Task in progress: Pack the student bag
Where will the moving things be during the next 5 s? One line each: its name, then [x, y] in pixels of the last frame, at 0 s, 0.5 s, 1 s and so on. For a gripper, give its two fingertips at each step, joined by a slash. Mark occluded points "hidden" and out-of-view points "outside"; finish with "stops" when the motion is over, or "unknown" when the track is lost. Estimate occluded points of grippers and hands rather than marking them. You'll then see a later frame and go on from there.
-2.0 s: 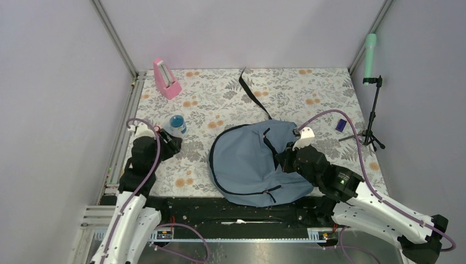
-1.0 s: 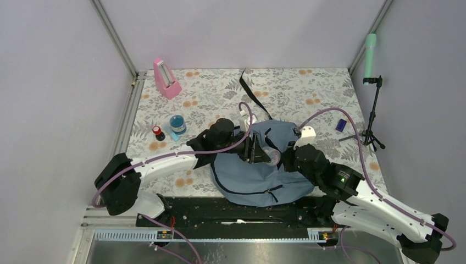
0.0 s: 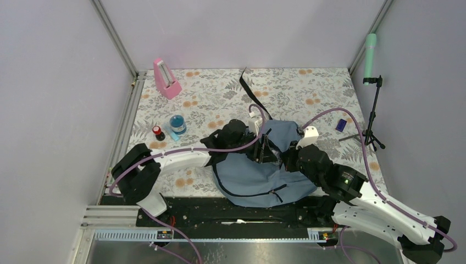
red and black stamp: [159, 133] [159, 133] [159, 133] [159, 133] [159, 133] [159, 133] [159, 133] [159, 133] [159, 133] [164, 135] [178, 138]
robot's left gripper: [271, 156]/[277, 160] [278, 153]/[284, 156] [271, 150]/[283, 157] [252, 147]/[266, 156] [202, 133]/[222, 136] [152, 135]/[172, 127] [147, 132]/[163, 126] [153, 136]/[164, 133] [155, 136]/[162, 134] [156, 136]/[163, 134] [175, 141]/[181, 140]

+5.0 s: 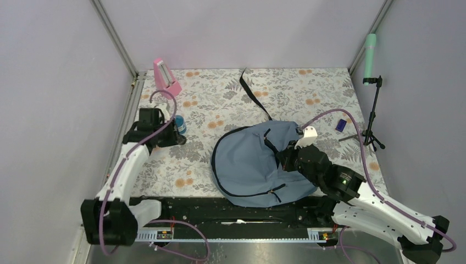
red and black stamp: [178, 139] [234, 149] [269, 159] [275, 152] hidden [275, 152] stops
robot's left gripper: [175, 141]/[182, 140] [227, 151]/[232, 154] [262, 159]/[266, 162] [276, 156]/[279, 158] [276, 157]/[283, 161] [268, 154]/[279, 162] [246, 151]/[261, 160] [194, 135]/[213, 132] [168, 150]/[186, 140] [167, 147]/[180, 140] [168, 143]/[178, 137]

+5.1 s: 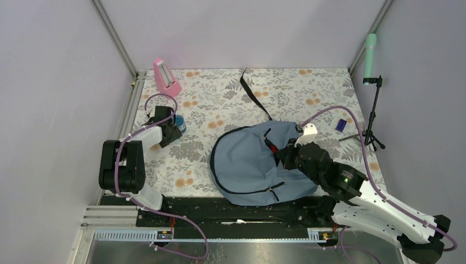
light blue highlighter: hidden [173, 136] [172, 140] [204, 133] [249, 154] [263, 160] [271, 159] hidden hidden hidden hidden
robot's left gripper: [168, 143]/[177, 137] [171, 140]/[174, 138] [170, 144]/[173, 141] [200, 143]/[204, 143] [242, 171]/[245, 173] [261, 165]/[264, 166] [276, 158]/[279, 158] [280, 158]/[285, 158] [273, 155]/[283, 157] [243, 144]/[259, 150] [187, 130]/[208, 127]

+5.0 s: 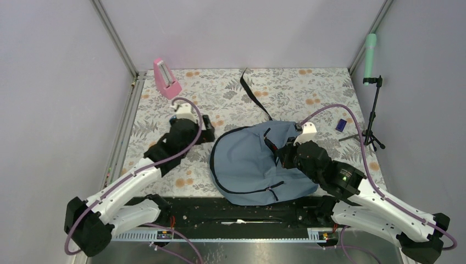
blue round jar: [178, 124] [178, 124] [178, 124] [179, 127] [185, 131] [214, 136] [243, 138] [255, 143] [268, 148] [275, 151] [276, 151]
robot's left gripper: [192, 130]/[213, 128] [169, 130]/[188, 124] [167, 127]/[185, 120] [172, 126]/[184, 122] [175, 130]/[187, 126] [207, 135]/[217, 136] [239, 134]/[248, 139] [258, 140]/[266, 144] [271, 149]/[279, 153] [282, 150]/[288, 154] [272, 150]/[283, 156]

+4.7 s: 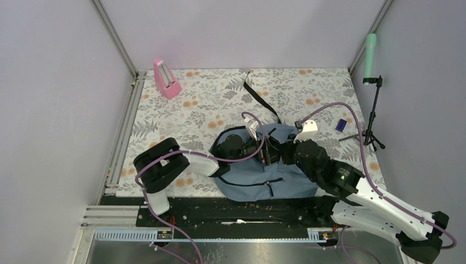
robot's left gripper: [278, 151]/[288, 156] [266, 149]/[279, 157] [274, 153]/[281, 158] [269, 152]/[281, 160] [224, 151]/[243, 155] [210, 150]/[229, 153] [243, 119]/[258, 129] [255, 125]/[264, 135] [258, 130]/[263, 136] [261, 134]/[262, 135] [260, 134]/[261, 134]
robot's right gripper: [279, 145]/[279, 145] [279, 145]/[280, 145] [280, 145]/[280, 145] [280, 146]/[280, 146] [271, 150]/[286, 148] [276, 129]/[293, 130] [267, 125]/[277, 128] [267, 126]/[276, 130] [265, 128]/[269, 131] stops

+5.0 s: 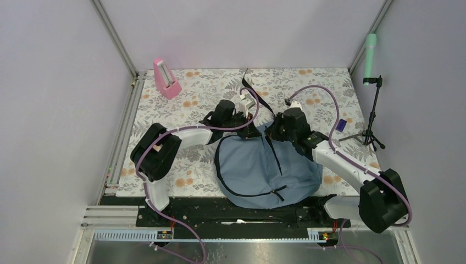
blue backpack: [268, 166] [267, 166] [263, 163] [257, 155] [250, 150] [245, 147] [243, 147] [241, 148] [233, 144] [227, 141] [227, 141]
robot's left gripper: [260, 134]/[261, 134] [259, 133]/[260, 133] [254, 130]/[254, 130] [244, 126]/[244, 126] [229, 121]/[230, 121] [223, 123]/[223, 123] [219, 124]/[220, 124] [216, 126]/[217, 126] [201, 122]/[201, 122] stops
robot's right gripper: [267, 130]/[267, 130] [267, 131]/[267, 131] [265, 134]/[265, 134] [266, 135]/[266, 135] [268, 135]/[268, 135] [268, 135]/[268, 135] [268, 137]/[268, 137] [269, 139]/[269, 139] [277, 142]/[277, 142] [257, 136]/[265, 138] [244, 127]/[252, 129]

